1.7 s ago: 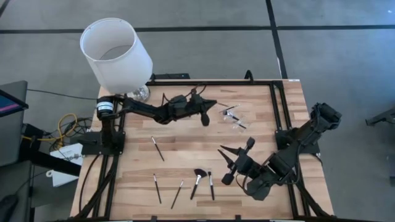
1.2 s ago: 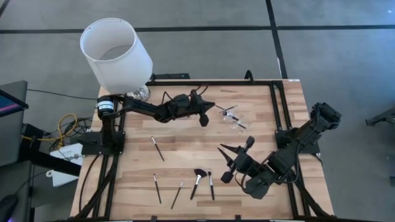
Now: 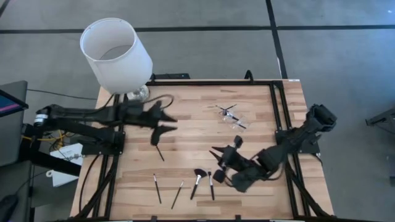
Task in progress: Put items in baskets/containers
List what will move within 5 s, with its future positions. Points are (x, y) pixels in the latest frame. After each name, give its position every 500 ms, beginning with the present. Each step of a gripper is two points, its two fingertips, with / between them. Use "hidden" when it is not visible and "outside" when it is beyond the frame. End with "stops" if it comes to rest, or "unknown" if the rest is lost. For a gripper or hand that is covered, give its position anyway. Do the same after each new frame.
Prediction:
flat makeup brush: (211, 186) (211, 186) hidden hidden hidden hidden (245, 118) (244, 120) stops
robot's left gripper: (177, 122)/(177, 128) (172, 134)/(172, 140) (174, 133)/(174, 139) (174, 133)/(174, 138) (174, 132)/(174, 138) (174, 132)/(174, 138) (174, 132)/(175, 138) (174, 132)/(175, 138) (174, 132)/(174, 138) (169, 138)/(170, 141) (166, 143)/(168, 146)
robot's right gripper: (210, 150)/(212, 147) (204, 171)/(207, 166) (210, 180)/(215, 176) (208, 177)/(210, 176) (225, 150)/(226, 150) (240, 112)/(240, 112) (244, 110)/(246, 109) (242, 111)/(244, 110) (230, 117)/(232, 116) (212, 130)/(217, 125) (206, 129)/(212, 123)

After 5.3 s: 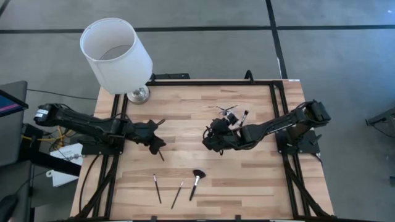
thin black makeup brush: (158, 149) (158, 149) (159, 149) (159, 149) (159, 149) (159, 149) (172, 139) (184, 130) (196, 120) (221, 110) (227, 109)
robot's left gripper: (164, 142)/(166, 144) (152, 140)/(156, 142) (150, 141)/(154, 143) (153, 135)/(157, 137) (154, 136)/(158, 137) (157, 135)/(158, 135) (160, 132)/(160, 132) (180, 128)/(180, 128) (200, 113)/(200, 113) (226, 104)/(226, 104) (233, 97)/(233, 97)
robot's right gripper: (207, 126)/(212, 120) (199, 117)/(204, 111) (199, 117)/(203, 112) (201, 122)/(204, 117) (201, 125)/(204, 120) (201, 129)/(204, 124) (191, 139)/(193, 134) (199, 132)/(202, 127) (229, 122)/(232, 118) (229, 130)/(232, 125) (229, 132)/(231, 126)

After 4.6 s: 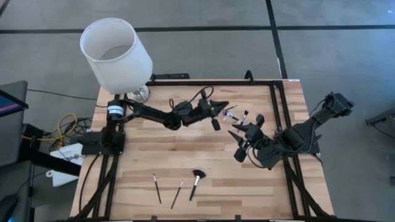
fan makeup brush: (196, 183) (196, 183) (196, 183) (196, 183) (196, 183) (196, 183) (196, 183) (196, 183) (196, 175) (196, 165) (197, 157)
slim silver-tipped makeup brush: (177, 194) (177, 194) (177, 194) (177, 194) (177, 194) (177, 194) (177, 194) (177, 194) (171, 193) (163, 192) (157, 191)
robot's left gripper: (228, 102)/(228, 102) (233, 96)/(233, 96) (233, 103)/(233, 103) (232, 103)/(233, 105) (219, 115)/(220, 119) (177, 131)/(177, 134) (176, 129)/(176, 133) (176, 129)/(176, 132) (176, 130)/(176, 133) (185, 162)/(184, 165) (188, 157)/(187, 165)
robot's right gripper: (229, 131)/(232, 126) (228, 132)/(231, 127) (228, 132)/(231, 126) (228, 132)/(231, 127) (224, 141)/(226, 136) (203, 177)/(203, 168) (199, 190)/(195, 182) (199, 183)/(194, 177) (195, 182)/(194, 180) (195, 171)/(194, 168) (196, 158)/(196, 156)

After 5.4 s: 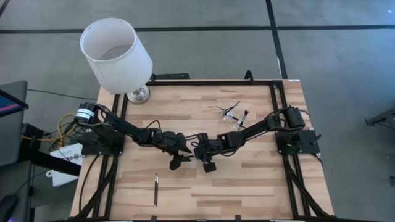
fan makeup brush: (197, 155) (195, 154) (195, 154) (196, 154) (196, 154) (196, 154) (199, 146) (203, 138) (207, 130) stops
robot's left gripper: (192, 153)/(191, 160) (191, 151)/(191, 158) (191, 151)/(191, 157) (191, 149)/(191, 154) (191, 150)/(191, 155) (191, 150)/(191, 154) (191, 151)/(191, 153) (193, 146)/(193, 148) (203, 133)/(203, 135) stops
robot's right gripper: (196, 157)/(195, 155) (193, 156)/(193, 153) (193, 154)/(193, 152) (193, 155)/(193, 153) (194, 154)/(193, 152) (193, 154)/(193, 152) (193, 153)/(192, 151) (194, 151)/(194, 145) (221, 136)/(223, 130) (227, 133)/(231, 129) (243, 112)/(246, 107)

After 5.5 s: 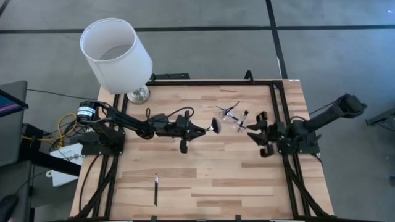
fan makeup brush: (209, 128) (209, 131) (209, 134) (211, 135) (222, 127) (233, 118) (241, 112) (235, 112) (227, 110) stops
robot's left gripper: (205, 131)/(205, 133) (207, 131)/(206, 133) (206, 138)/(206, 140) (206, 140)/(206, 142) (206, 139)/(206, 143) (199, 130)/(200, 135) (195, 133)/(196, 138) (195, 133)/(196, 138) (195, 133)/(197, 138) (194, 136)/(195, 142) (179, 152)/(180, 158)
robot's right gripper: (247, 133)/(246, 128) (217, 138)/(217, 132) (205, 144)/(205, 134) (204, 141)/(204, 137) (204, 138)/(204, 135) (222, 116)/(223, 113) (234, 107)/(235, 106) (229, 111)/(232, 110) (228, 110)/(232, 106) (218, 116)/(222, 110) (217, 117)/(220, 111)

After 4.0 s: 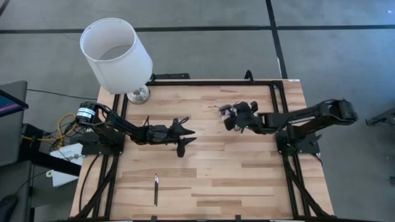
small black makeup brush: (156, 189) (156, 189) (156, 189) (156, 189) (156, 189) (156, 189) (156, 188) (156, 187) (158, 183) (164, 176) (170, 169)
robot's left gripper: (195, 133)/(197, 138) (194, 136)/(195, 142) (179, 152)/(180, 158) (174, 156)/(176, 161) (154, 176)/(158, 179) (150, 187)/(154, 189) (154, 182)/(158, 184) (156, 179)/(159, 181) (164, 170)/(164, 170) (170, 157)/(170, 157) (178, 150)/(178, 150)
robot's right gripper: (228, 110)/(232, 106) (218, 116)/(222, 110) (217, 117)/(220, 111) (217, 112)/(221, 106) (215, 113)/(219, 107) (216, 109)/(220, 103) (217, 104)/(221, 98) (215, 107)/(219, 101) (214, 113)/(217, 107) (214, 117)/(216, 111) (213, 123)/(216, 117)

